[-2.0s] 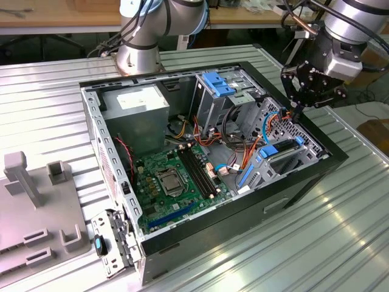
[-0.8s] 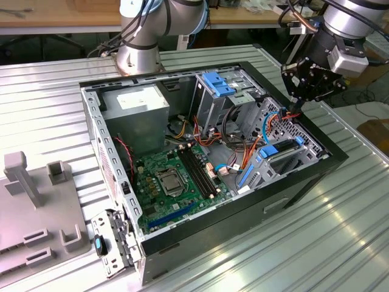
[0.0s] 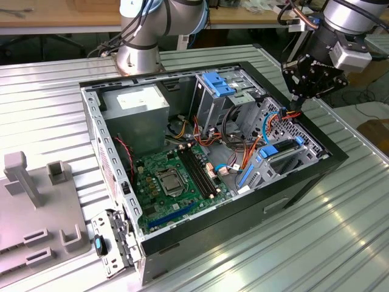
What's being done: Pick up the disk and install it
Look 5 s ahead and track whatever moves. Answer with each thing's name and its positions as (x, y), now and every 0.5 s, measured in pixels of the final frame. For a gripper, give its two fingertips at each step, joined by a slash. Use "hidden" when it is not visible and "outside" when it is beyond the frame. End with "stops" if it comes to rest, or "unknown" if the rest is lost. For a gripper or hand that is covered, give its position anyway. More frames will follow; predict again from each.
gripper: (295, 104)/(295, 104) (295, 104)/(295, 104) (299, 102)/(300, 102) (300, 101)/(300, 101) (303, 104)/(303, 104) (303, 105)/(303, 104) (301, 105)/(305, 104) (297, 104)/(309, 103) (296, 105)/(307, 103) stops

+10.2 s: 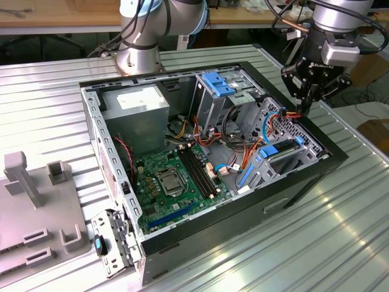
black SATA power connector: (302, 114) (302, 114) (302, 115) (301, 115) (301, 116) (300, 117) (300, 117) (298, 118) (297, 119) (296, 119) (294, 120)

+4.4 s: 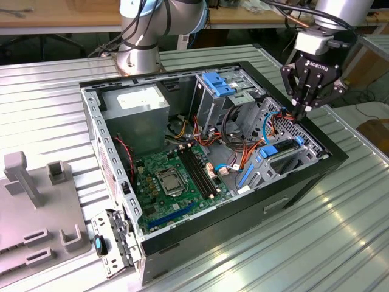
black SATA power connector: (296, 119) (294, 120) (293, 121) (291, 122) (290, 123) (288, 124) (286, 124) (285, 125) (286, 128) (287, 131) (288, 134)
gripper: (298, 114)/(301, 115) (298, 114)/(300, 116) (297, 115)/(299, 117) (296, 115)/(298, 117) (295, 118)/(297, 120) (292, 120)/(295, 122) (290, 120)/(293, 121) (289, 120)/(291, 122) (291, 123)/(293, 125) (293, 126)/(295, 128) (292, 128)/(295, 130)

